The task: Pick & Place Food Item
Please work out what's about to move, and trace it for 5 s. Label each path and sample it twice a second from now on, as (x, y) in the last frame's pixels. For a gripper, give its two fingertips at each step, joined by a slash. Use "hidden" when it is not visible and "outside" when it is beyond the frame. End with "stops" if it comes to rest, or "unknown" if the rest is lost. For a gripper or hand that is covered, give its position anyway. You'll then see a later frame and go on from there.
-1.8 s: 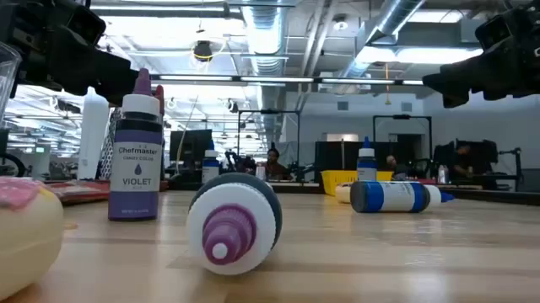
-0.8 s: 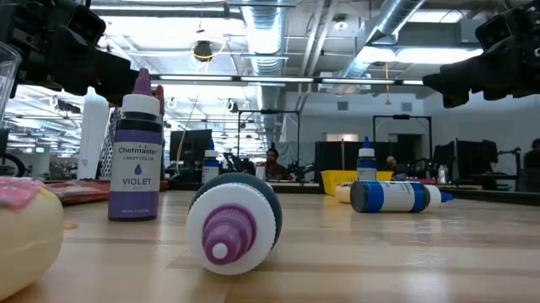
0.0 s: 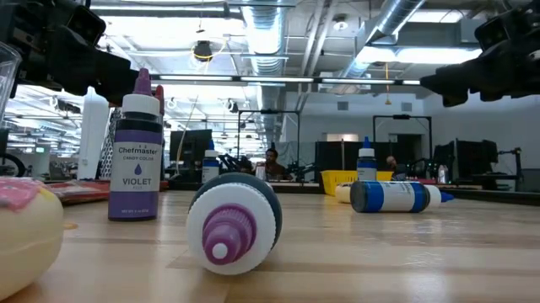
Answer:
robot's left gripper: (151, 78)/(131, 70) (146, 17)/outside outside outside outside outside outside outside (143, 0)/outside (152, 91)/(150, 91) (104, 132)/(101, 127)
robot's right gripper: (434, 76)/(420, 83) (440, 23)/(424, 45) outside outside outside (409, 41)/(404, 56) (411, 113)/(411, 113) (398, 122)/(399, 132) (403, 62)/(395, 82) (428, 12)/(412, 39) (431, 2)/(414, 30)

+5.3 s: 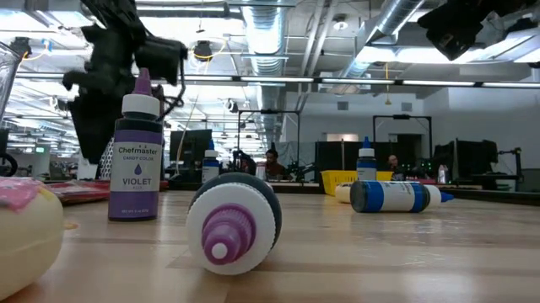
red popcorn packet: (105, 190) (105, 190) (105, 190) (105, 190) (105, 190) (104, 191) (101, 193) (98, 184) (100, 168) (141, 144) (188, 116)
robot's left gripper: (102, 162)/(96, 159) (117, 170)/(110, 170) (125, 184)/(120, 184) (124, 185)/(123, 185) (136, 159)/(135, 158) (127, 184)/(121, 183) (125, 193)/(122, 193) (137, 171)/(137, 171) (150, 124)/(150, 124) (175, 97)/(175, 97) (187, 42)/(187, 42)
robot's right gripper: outside/(425, 21) outside/(433, 11) outside/(441, 1) outside outside outside outside outside/(438, 2) outside/(423, 1) outside outside

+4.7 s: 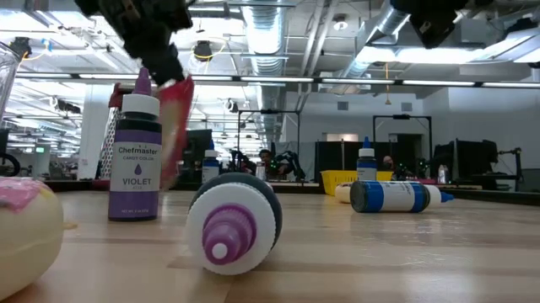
red popcorn packet: (167, 132) (202, 106) (238, 80) (269, 66) (275, 65) (281, 63) (281, 62) (282, 61) (284, 62) (312, 66) (414, 32)
robot's left gripper: (183, 75)/(183, 75) (194, 15)/(194, 15) outside outside outside outside outside outside outside outside (219, 35)/(219, 24)
robot's right gripper: outside/(396, 4) outside outside outside/(276, 8) outside/(270, 2) outside/(275, 20) (276, 5)/(276, 21) (277, 8)/(277, 12) (278, 9)/(278, 9) (286, 8)/(286, 8) outside

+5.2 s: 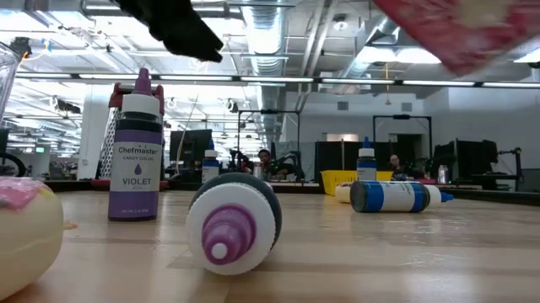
red popcorn packet: (471, 7) (527, 8) hidden hidden hidden hidden hidden hidden hidden hidden hidden
robot's left gripper: (221, 49)/(221, 41) outside outside outside outside outside outside outside (162, 6)/outside (162, 77)/(132, 48) (158, 75)/(111, 59)

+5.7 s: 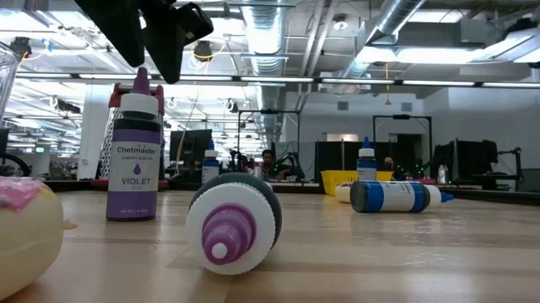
violet candy color bottle: (135, 156) (135, 156) (135, 156) (135, 156) (138, 156) (158, 100) hidden hidden hidden hidden hidden
robot's left gripper: (178, 92)/(146, 85) (174, 114)/(133, 108) (172, 122)/(137, 119) (170, 129)/(137, 126) (162, 129)/(143, 128) (176, 88)/(162, 85) (98, 13)/(83, 0) outside outside outside outside

